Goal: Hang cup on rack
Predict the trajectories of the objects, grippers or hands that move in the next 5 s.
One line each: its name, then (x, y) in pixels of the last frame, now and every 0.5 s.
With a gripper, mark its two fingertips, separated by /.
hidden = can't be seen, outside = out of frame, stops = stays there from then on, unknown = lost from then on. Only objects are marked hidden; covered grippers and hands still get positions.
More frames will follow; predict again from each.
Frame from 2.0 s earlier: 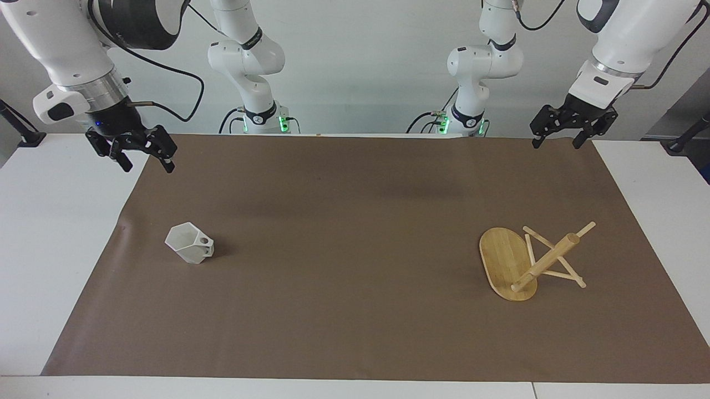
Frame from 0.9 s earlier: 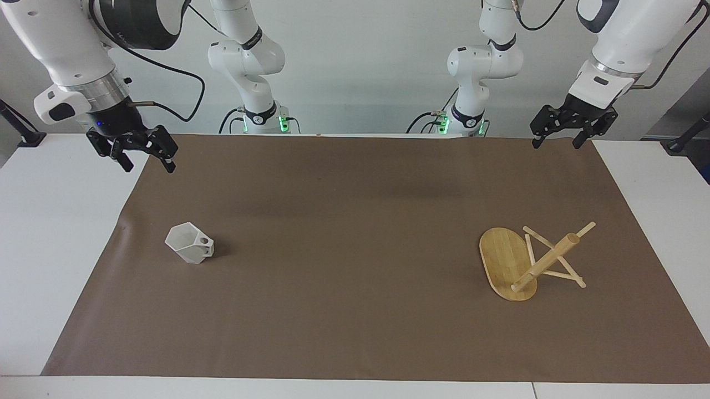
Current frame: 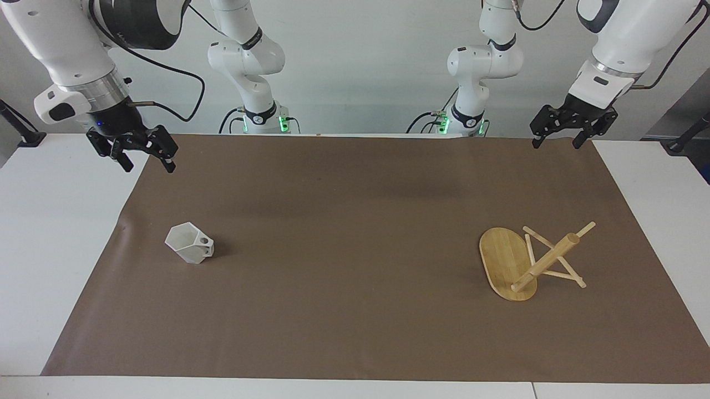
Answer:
robot's right gripper: (131, 169)/(171, 170) (132, 169)/(171, 170) (131, 170)/(172, 169) (136, 170)/(175, 170) (139, 180)/(176, 180) (136, 200)/(173, 200) (135, 219)/(171, 220) (141, 231)/(176, 232) (148, 234)/(182, 235) (152, 235)/(185, 236) (155, 236)/(184, 237)

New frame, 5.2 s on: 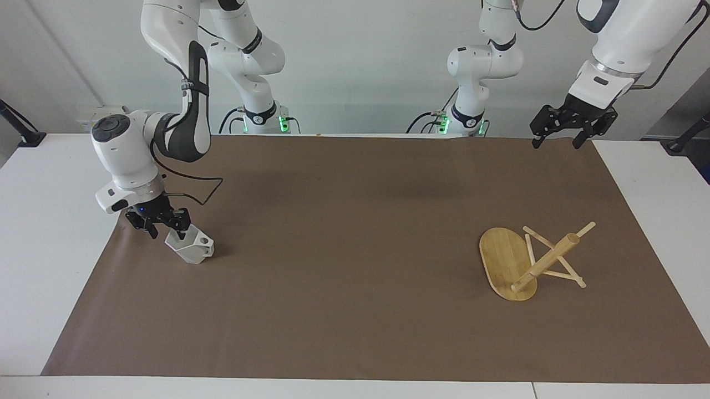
white faceted cup: (190, 243) (190, 243) (188, 243) (186, 243) (183, 234) (215, 211) (271, 183) (337, 154) (400, 123) (444, 116) (447, 120)
robot's left gripper: (537, 145)/(575, 145) (537, 145)/(575, 145) (537, 145)/(575, 145) (537, 145)/(575, 145) (537, 145)/(575, 145) (534, 144)/(572, 144) (519, 135)/(550, 128) (495, 131)/(512, 114) (490, 144)/(487, 118) (488, 149)/(475, 120) (484, 149)/(471, 119)
robot's right gripper: (156, 236)/(183, 237) (163, 238)/(177, 239) (169, 238)/(170, 238) (167, 238)/(168, 238) (159, 229)/(161, 229) (186, 208)/(188, 208) (260, 175)/(261, 175) (338, 145)/(339, 145) (379, 124)/(380, 124) (425, 116)/(426, 116) (425, 120)/(426, 120)

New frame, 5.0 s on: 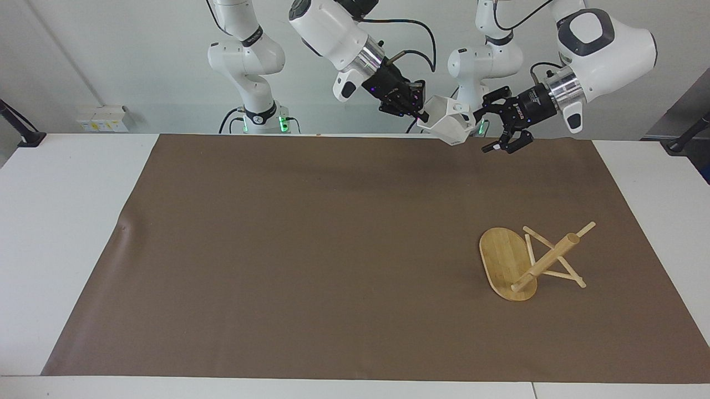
white faceted cup: (447, 120) (447, 121) (447, 121) (447, 121) (447, 121) (447, 121) (448, 121) (449, 121) (450, 124) (454, 135) (471, 177)
robot's left gripper: (484, 149)/(471, 119) (477, 152)/(467, 122) (470, 150)/(460, 120) (460, 147)/(452, 117) (455, 146)/(448, 117) (453, 144)/(447, 122) (453, 144)/(448, 122) (455, 145)/(450, 122) (456, 147)/(450, 125) (467, 161)/(458, 139) (487, 186)/(470, 165)
robot's right gripper: (425, 120)/(426, 120) (425, 121)/(426, 121) (425, 121)/(426, 121) (425, 121)/(426, 121) (425, 122)/(426, 121) (425, 121)/(426, 121) (425, 121)/(426, 121) (416, 124)/(431, 119) (404, 128)/(434, 114) (402, 130)/(432, 116) (365, 156)/(396, 144)

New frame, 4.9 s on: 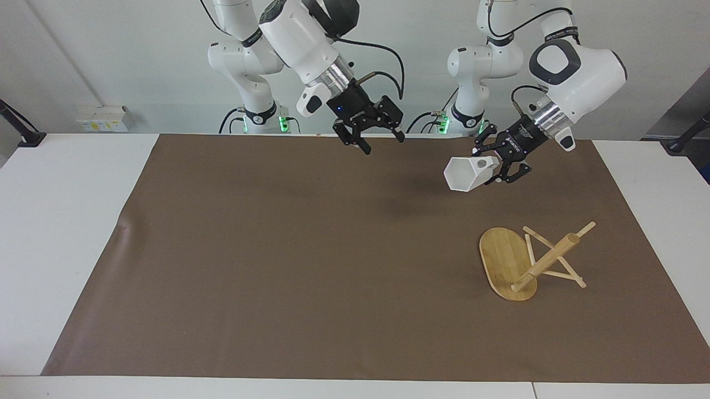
white faceted cup: (470, 173) (473, 202) (482, 214) (495, 225) (499, 232) (504, 237) (507, 240) (517, 245) (522, 247) (526, 254) (528, 255)
robot's left gripper: (485, 183)/(469, 162) (489, 208)/(469, 190) (503, 223)/(480, 206) (513, 231)/(488, 217) (513, 236)/(488, 222) (518, 239)/(492, 225) (523, 242)/(497, 229) (527, 245)/(500, 233) (530, 246)/(503, 235) (538, 246)/(502, 232) (552, 244)/(515, 229)
robot's right gripper: (373, 150)/(404, 138) (297, 189)/(331, 179) (235, 206)/(271, 197) (171, 209)/(210, 202) (141, 200)/(181, 194) (129, 182)/(171, 179) (132, 166)/(172, 166) (140, 159)/(181, 159) (143, 158)/(184, 158) (130, 164)/(174, 165) (115, 164)/(158, 167)

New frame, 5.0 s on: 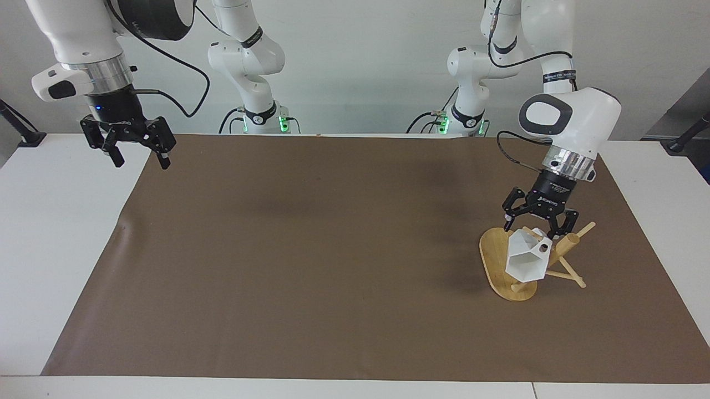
robot's left gripper: (552, 244)/(516, 229) (568, 228)/(531, 211) (592, 209)/(555, 188) (605, 208)/(581, 183) (610, 193)/(614, 174) (569, 174)/(597, 164) (547, 155)/(586, 155) (536, 147)/(576, 148) (543, 146)/(581, 147) (536, 142)/(575, 144) (544, 141)/(582, 143)
robot's right gripper: (115, 164)/(157, 167) (114, 163)/(155, 167) (123, 159)/(163, 162) (128, 156)/(168, 158) stops

